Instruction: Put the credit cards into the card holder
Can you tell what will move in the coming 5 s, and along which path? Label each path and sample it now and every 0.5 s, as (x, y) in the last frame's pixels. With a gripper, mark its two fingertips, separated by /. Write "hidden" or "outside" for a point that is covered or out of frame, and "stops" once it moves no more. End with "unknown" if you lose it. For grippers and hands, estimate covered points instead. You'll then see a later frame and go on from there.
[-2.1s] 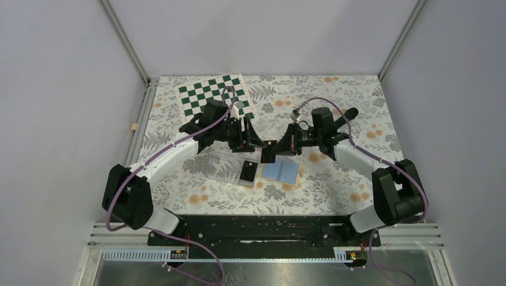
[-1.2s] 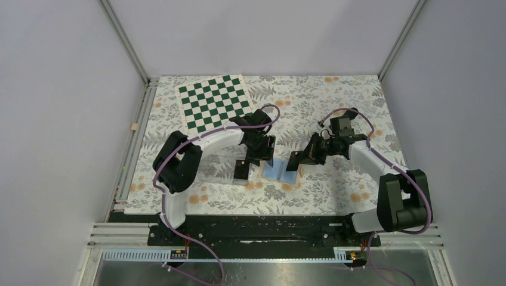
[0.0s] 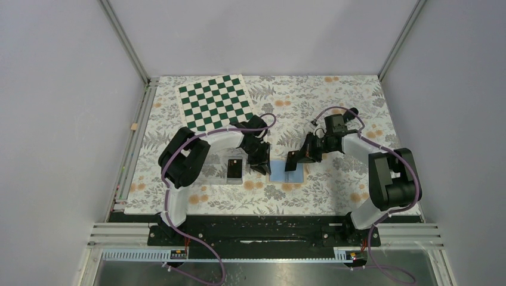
robot's right gripper: (293, 161)/(293, 161) (292, 164)/(292, 164) (289, 167)/(289, 167) (288, 167)/(288, 167) (287, 169)/(287, 169) (288, 173)/(288, 173) (286, 170)/(286, 170) stops

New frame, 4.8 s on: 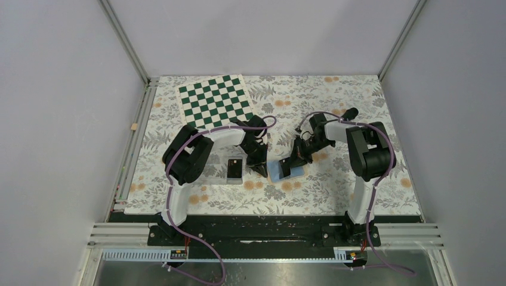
robot's left gripper: (266, 176)/(267, 176) (266, 176)/(267, 176) (266, 176)/(266, 176) (269, 172)/(269, 172) (269, 171)/(270, 171) (269, 171)/(270, 171) (270, 170)/(270, 170) (269, 168)/(272, 168) (254, 136)/(264, 135) (224, 156)/(232, 152) (225, 166)/(230, 163)
robot's right gripper: (286, 168)/(286, 168) (287, 165)/(287, 165) (289, 169)/(289, 169) (290, 168)/(290, 168) (291, 168)/(291, 168) (291, 168)/(294, 169) (284, 169)/(289, 170) (278, 170)/(286, 171) (277, 159)/(289, 161) (258, 153)/(268, 155) (242, 170)/(251, 172)

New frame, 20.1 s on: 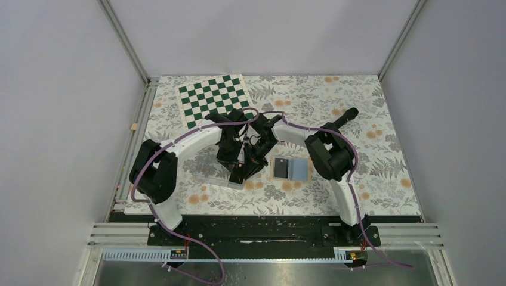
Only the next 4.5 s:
black credit card: (237, 173) (237, 173) (237, 173) (236, 174) (236, 174) (235, 174) (235, 174) (234, 173) (234, 170) (234, 160)
robot's left gripper: (232, 171)/(232, 171) (232, 171)/(234, 171) (234, 170)/(235, 170) (241, 171)/(244, 171) (239, 174)/(242, 174) (240, 175)/(245, 174) (242, 174)/(245, 173) (241, 173)/(243, 173) (236, 173)/(236, 173) (229, 162)/(230, 162)
robot's right gripper: (244, 179)/(244, 179) (244, 179)/(244, 179) (244, 179)/(245, 179) (244, 179)/(244, 179) (244, 179)/(244, 179) (244, 179)/(244, 179) (244, 179)/(244, 179) (244, 179)/(244, 179) (244, 179)/(244, 179) (245, 165)/(251, 168)

